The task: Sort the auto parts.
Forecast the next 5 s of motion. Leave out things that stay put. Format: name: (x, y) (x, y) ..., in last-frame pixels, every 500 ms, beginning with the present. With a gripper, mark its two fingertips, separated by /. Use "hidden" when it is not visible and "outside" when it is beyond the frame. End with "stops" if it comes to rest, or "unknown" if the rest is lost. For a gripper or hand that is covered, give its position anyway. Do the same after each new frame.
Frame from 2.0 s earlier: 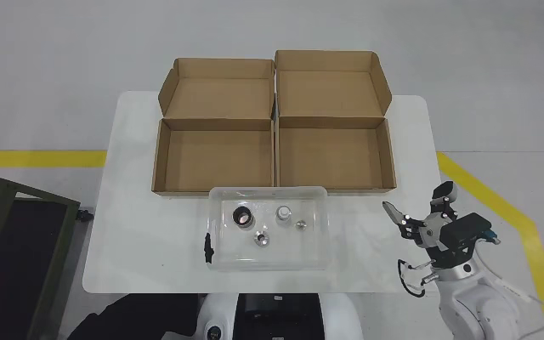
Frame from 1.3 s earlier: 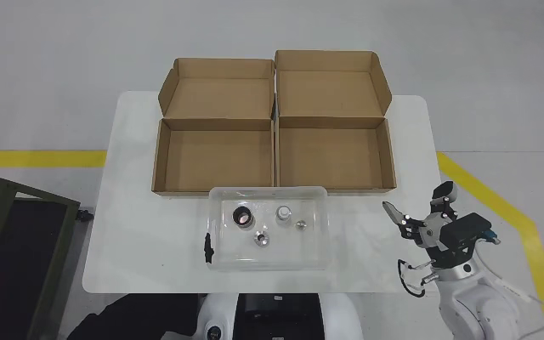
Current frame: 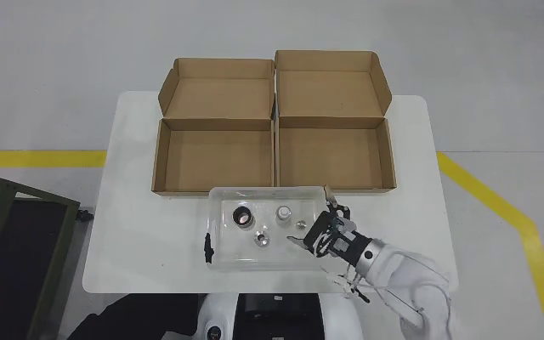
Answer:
white spray bottle: (283, 214) (283, 214) (283, 214) (282, 215) (282, 216) (270, 213) (262, 208) (281, 197) (300, 187) (309, 176) (311, 164)
robot's right gripper: (287, 240)/(322, 188) (271, 248)/(294, 193) (270, 243)/(291, 194) (272, 228)/(284, 200) (271, 223)/(277, 208) (255, 224)/(261, 205) (251, 214)/(259, 190) (292, 196)/(300, 170) (302, 196)/(313, 170) (293, 181)/(305, 161) (295, 163)/(307, 149)

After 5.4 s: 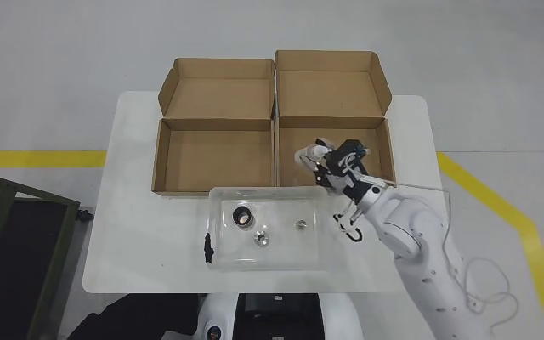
robot's right gripper: (301, 155)/(313, 144) (295, 155)/(306, 145) (293, 154)/(303, 144) (291, 156)/(305, 144) (287, 163)/(319, 133) (277, 204)/(301, 166) (281, 240)/(302, 196) (286, 239)/(305, 203) (289, 236)/(304, 207) (291, 229)/(300, 213) (291, 219)/(291, 218)

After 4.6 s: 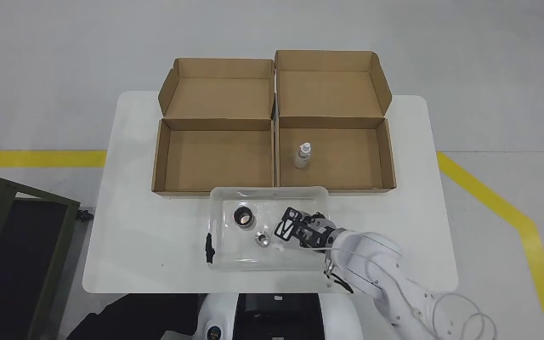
robot's right gripper: (293, 226)/(298, 216) (289, 217)/(290, 217) (276, 231)/(280, 219) (280, 246)/(287, 220) (284, 262)/(298, 208) (284, 263)/(300, 207) (282, 263)/(296, 207) (288, 260)/(295, 217) (293, 262)/(298, 222) (291, 259)/(296, 220) (292, 267)/(300, 215)

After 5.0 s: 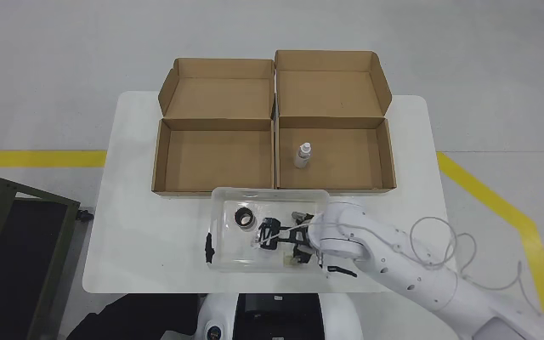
robot's right gripper: (292, 267)/(300, 215) (287, 259)/(299, 209) (291, 263)/(303, 213) (289, 258)/(303, 209) (291, 262)/(305, 212) (288, 252)/(301, 210) (285, 255)/(299, 209) (280, 240)/(288, 211) (282, 235)/(286, 220) (286, 240)/(292, 222) (285, 235)/(288, 226)

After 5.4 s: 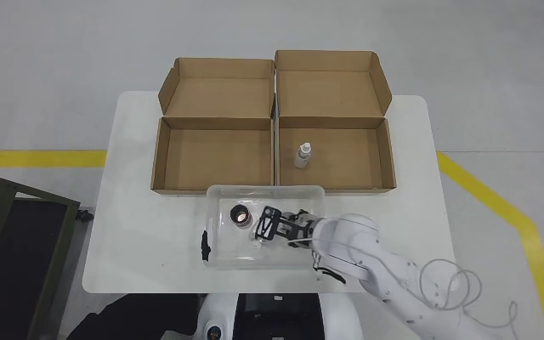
robot's right gripper: (282, 228)/(286, 218) (278, 226)/(282, 216) (277, 218)/(281, 208) (279, 194)/(284, 183) (304, 162)/(310, 152) (312, 156)/(317, 148) (318, 150)/(323, 143) (319, 153)/(325, 148) (312, 163)/(325, 151) (311, 180)/(344, 144) (291, 229)/(319, 173)

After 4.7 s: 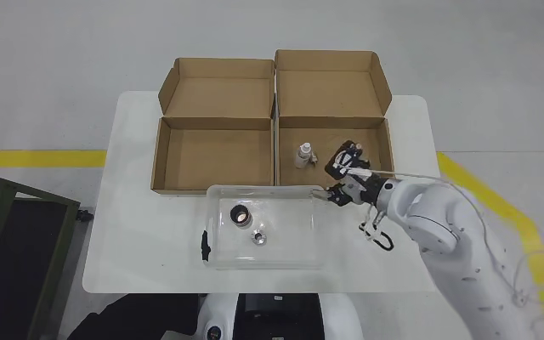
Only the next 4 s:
silver flanged metal part: (259, 237) (259, 237) hidden hidden hidden hidden hidden (246, 226) (250, 210)
robot's right gripper: (310, 195)/(344, 151) (279, 243)/(302, 185) (259, 254)/(274, 197) (256, 261)/(268, 206) (253, 257)/(263, 212) (254, 245)/(258, 226) (252, 245)/(255, 229) (245, 238)/(249, 220) (241, 224)/(245, 204)

